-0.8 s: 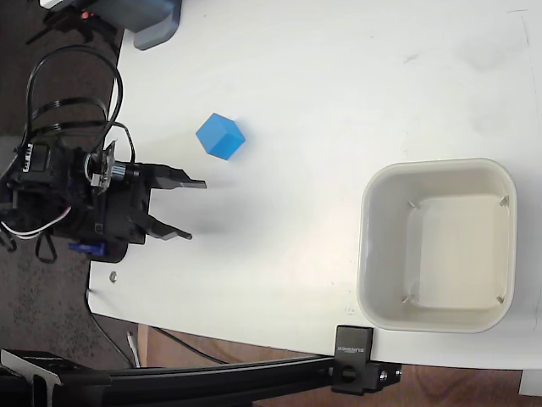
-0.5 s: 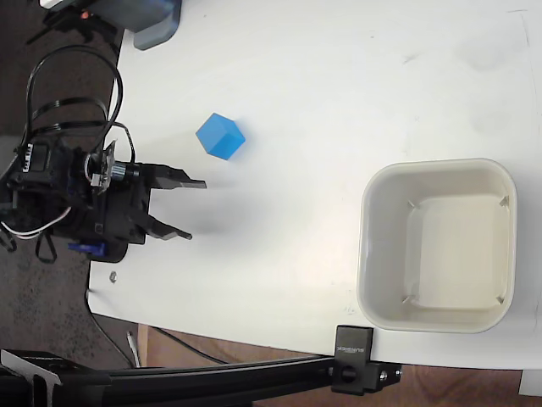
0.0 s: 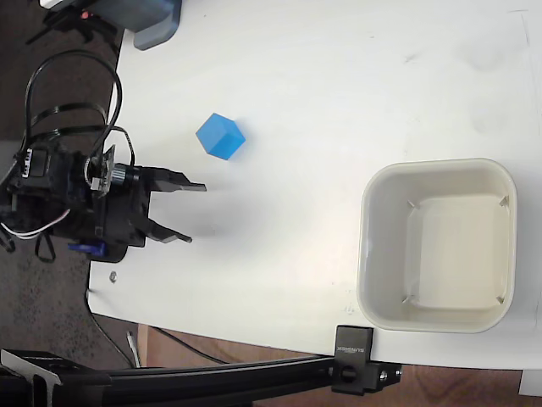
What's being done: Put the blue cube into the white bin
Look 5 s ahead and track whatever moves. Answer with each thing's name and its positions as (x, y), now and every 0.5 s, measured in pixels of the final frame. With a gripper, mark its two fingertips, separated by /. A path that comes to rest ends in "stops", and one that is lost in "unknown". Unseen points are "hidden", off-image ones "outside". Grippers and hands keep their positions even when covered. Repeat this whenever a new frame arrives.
blue cube: (220, 136) (220, 136) (220, 136) (220, 136) (220, 136) (221, 135) (223, 133) (254, 154) (339, 203) (429, 244) (446, 262)
black robot gripper: (206, 188)/(191, 240) (174, 95)/(177, 139) (202, 99)/(213, 135) (212, 112)/(222, 150) (215, 109)/(228, 146) (217, 112)/(230, 143) (220, 112)/(233, 141) (254, 129)/(260, 171) (346, 173)/(343, 232) (415, 204)/(406, 271) (395, 205)/(376, 281)

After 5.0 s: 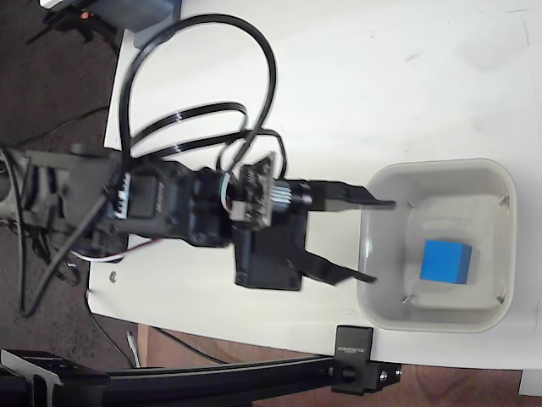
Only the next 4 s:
black robot gripper: (395, 205)/(376, 281) (260, 185)/(244, 243) (206, 178)/(191, 230) stops

